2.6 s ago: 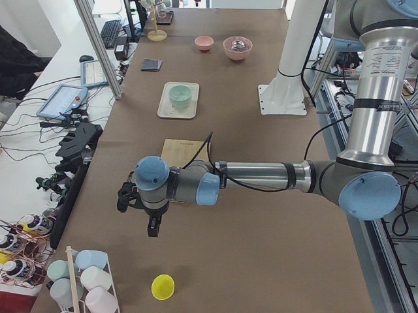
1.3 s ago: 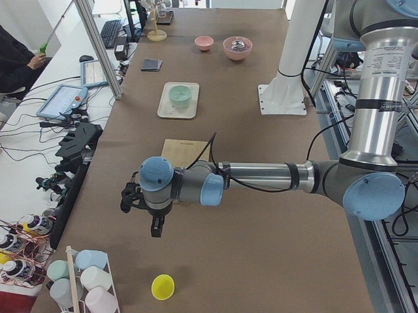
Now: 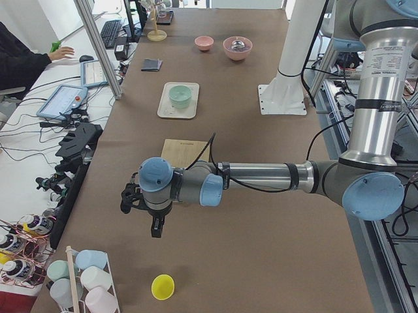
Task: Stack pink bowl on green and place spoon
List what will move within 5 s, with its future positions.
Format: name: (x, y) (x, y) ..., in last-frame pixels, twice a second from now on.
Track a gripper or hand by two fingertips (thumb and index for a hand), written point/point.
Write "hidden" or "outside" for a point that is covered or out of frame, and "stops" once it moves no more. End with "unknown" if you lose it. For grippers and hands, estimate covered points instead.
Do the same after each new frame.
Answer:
small pink bowl: (204, 43) (204, 43) (204, 43) (204, 43) (204, 43) (204, 43) (204, 43) (204, 43) (203, 43) (201, 42) (192, 38)
black computer mouse: (86, 59) (86, 59) (74, 62) (60, 67) stops
human hand on the right: (67, 49)/(74, 50) (83, 55)/(90, 57) (73, 59)/(80, 61) (59, 63)/(66, 66) (57, 61)/(63, 63) (56, 58)/(62, 60) (80, 41)/(86, 42) (92, 32)/(98, 33) (71, 42)/(77, 45) (55, 52)/(60, 56) (56, 56)/(61, 60)
robot's left gripper: (159, 232)/(164, 207) (156, 232)/(161, 208) (152, 230)/(158, 206) (151, 226)/(158, 202) (146, 218)/(154, 194) (144, 215)/(153, 192) (144, 214)/(153, 191) (145, 213)/(154, 190) (146, 213)/(154, 190) (146, 213)/(154, 190) (140, 183)/(147, 162)
robot's right gripper: (197, 6)/(199, 1) (197, 6)/(199, 1) (196, 5)/(199, 1) (195, 5)/(198, 0) (193, 9)/(195, 5) (190, 22)/(193, 18) (197, 34)/(199, 31) (201, 38)/(203, 34) (204, 39)/(205, 38) (204, 39)/(204, 39) (194, 32)/(194, 32)

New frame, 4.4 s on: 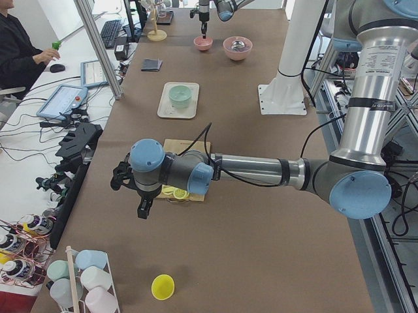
small pink bowl: (203, 43) (194, 39) (184, 35) (176, 33) (174, 41) (174, 47) (174, 50) (174, 52) (174, 54) (174, 55) (173, 58)
white spoon: hidden hidden hidden (179, 170) (179, 170) (179, 170) (179, 170) (179, 170) (179, 169) (178, 164) (173, 147)
human hand on the right: (55, 51)/(60, 55) (56, 55)/(61, 59) (56, 60)/(62, 63) (57, 64)/(63, 67) (57, 64)/(63, 67) (55, 62)/(62, 65) (53, 58)/(59, 60) (50, 54)/(56, 56) (47, 51)/(53, 53) stops
human hand on the left: (47, 57)/(52, 59) (46, 57)/(51, 60) (45, 58)/(50, 61) (44, 58)/(50, 61) (44, 58)/(50, 61) (44, 57)/(49, 60) (43, 54)/(49, 57) (43, 52)/(49, 54) stops
robot's left gripper: (146, 213)/(154, 190) (140, 191)/(148, 169) (147, 164)/(153, 146) (154, 168)/(159, 152) (159, 172)/(164, 156) (167, 171)/(170, 157) (169, 174)/(172, 162) (170, 175)/(173, 166) (172, 174)/(173, 168) (172, 167)/(173, 165) (168, 149)/(168, 146)
robot's right gripper: (205, 39)/(205, 39) (197, 34)/(197, 34) (187, 29)/(187, 29) (181, 31)/(181, 31) (179, 41)/(179, 41) (179, 45)/(179, 45) (179, 49)/(180, 49) (180, 51)/(180, 51) (180, 52)/(180, 52) (179, 52)/(179, 52) (178, 57)/(179, 57)

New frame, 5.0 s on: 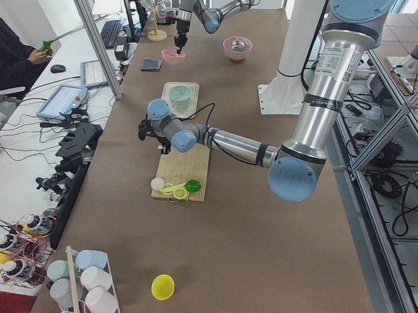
small pink bowl: (173, 57) (172, 71) (171, 82) (173, 84) (176, 87) (177, 90) stops
white spoon: (173, 147) (172, 145) (171, 143) (171, 143) (171, 143) (171, 143) (167, 132) (166, 111) (168, 95) (171, 94) (174, 92)
human hand on the right: (44, 50)/(50, 53) (44, 51)/(51, 53) (44, 50)/(51, 53) (43, 47)/(49, 50) (41, 44)/(48, 47) (38, 42)/(43, 46) (44, 40)/(47, 47) (44, 45)/(47, 51) (42, 49)/(46, 54) (40, 47)/(44, 51) (38, 44)/(43, 48)
robot's left gripper: (168, 150)/(169, 147) (167, 146)/(167, 143) (167, 147)/(167, 143) (167, 147)/(167, 144) (167, 147)/(167, 144) (167, 147)/(167, 144) (164, 141)/(165, 138) (161, 108)/(162, 105) (163, 90)/(163, 88) (164, 83)/(165, 81) (166, 84)/(167, 81)
robot's right gripper: (178, 56)/(179, 56) (177, 70)/(177, 70) (177, 80)/(177, 80) (180, 83)/(181, 83) (183, 85)/(183, 84) (183, 85)/(185, 85) (184, 80)/(190, 78) (177, 64)/(184, 62) (176, 56)/(182, 53) stops

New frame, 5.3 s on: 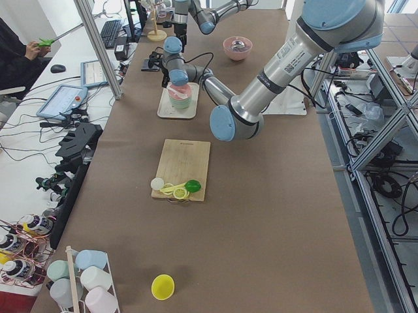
human hand on the right: (37, 42)/(42, 46) (42, 46)/(47, 53) (42, 47)/(47, 52) (42, 46)/(47, 51) (44, 45)/(47, 51) (42, 44)/(46, 50) (39, 43)/(43, 48) (35, 42)/(40, 46) (36, 45)/(41, 49) (39, 50)/(44, 54) (43, 55)/(47, 59)
robot's left gripper: (165, 87)/(168, 79) (160, 89)/(164, 76) (143, 125)/(148, 108) (132, 174)/(142, 156) (133, 197)/(143, 178) (140, 212)/(150, 192) (145, 219)/(154, 199) (154, 221)/(161, 199) (156, 228)/(164, 205) stops
robot's right gripper: (176, 56)/(182, 53) (176, 56)/(182, 54) (176, 53)/(182, 50) (179, 40)/(183, 36) (187, 20)/(188, 15) (195, 10)/(196, 5) (200, 11)/(201, 6) (203, 10)/(205, 5) stops

